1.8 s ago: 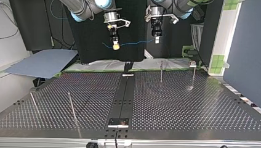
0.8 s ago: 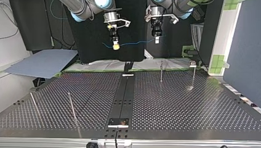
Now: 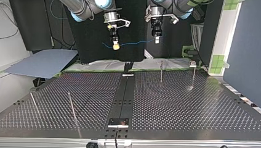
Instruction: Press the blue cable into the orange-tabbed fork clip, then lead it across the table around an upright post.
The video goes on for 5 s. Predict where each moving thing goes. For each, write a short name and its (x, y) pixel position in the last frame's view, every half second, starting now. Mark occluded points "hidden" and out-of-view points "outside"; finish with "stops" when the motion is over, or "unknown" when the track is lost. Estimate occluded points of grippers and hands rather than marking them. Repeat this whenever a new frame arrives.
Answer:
blue cable: (134, 43) (134, 43) (134, 43) (134, 43) (134, 43) (133, 43) (133, 41) (133, 40) (133, 41) (133, 46) (134, 51)
robot's left gripper: (157, 43) (157, 43) (157, 43) (157, 43) (157, 43) (156, 41) (154, 40) (154, 40) (154, 40) (158, 45) (164, 50)
robot's right gripper: (117, 47) (117, 47) (117, 47) (117, 47) (117, 47) (117, 47) (116, 45) (116, 44) (116, 44) (113, 52) (109, 56)

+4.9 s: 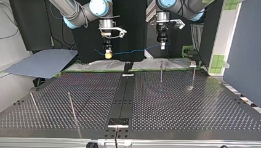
blue cable: (133, 51) (137, 51) (139, 52) (142, 53) (142, 53) (142, 55) (142, 56) (142, 58) (142, 60) (142, 61) (142, 62)
robot's left gripper: (163, 49) (169, 52) (173, 50) (173, 52) (174, 55) (173, 60) (172, 59) (174, 63) (174, 66) (174, 67) (174, 69)
robot's right gripper: (109, 55) (111, 54) (115, 57) (117, 57) (118, 56) (117, 58) (118, 59) (118, 60) (118, 62) (116, 63) (114, 64)

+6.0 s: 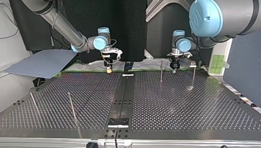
robot's left gripper: (175, 73) (175, 73) (174, 69) (169, 66) (168, 63) (168, 63) (169, 62) (168, 61) (165, 60) stops

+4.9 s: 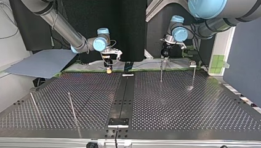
blue cable: (137, 66) (137, 69) (136, 72) (135, 75) (134, 78) (132, 81) (131, 84) (129, 88) (124, 90) (120, 91) (116, 91)
robot's right gripper: (110, 70) (108, 75) (105, 81) (102, 86) (100, 92) (98, 98) (96, 103) (93, 109) (83, 113) (76, 114) (68, 116)

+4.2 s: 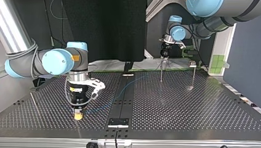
blue cable: (122, 91) (118, 91) (115, 91) (113, 90) (111, 89) (109, 88) (109, 87) (111, 89) (112, 91) stops
robot's right gripper: (80, 114) (73, 115) (65, 116) (59, 117) (53, 115) (47, 114) (48, 109) (55, 102) (60, 97) (64, 94) (67, 91)

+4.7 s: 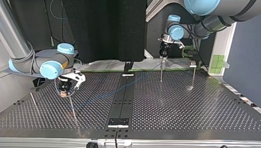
blue cable: (114, 92) (113, 92) (113, 92) (113, 92) (113, 94) (113, 96) (113, 96) (113, 97) (113, 98) stops
robot's right gripper: (65, 92) (68, 89) (71, 86) (73, 84) (73, 84) (74, 84) (74, 84) (75, 82) (76, 81) (78, 79) (78, 77)

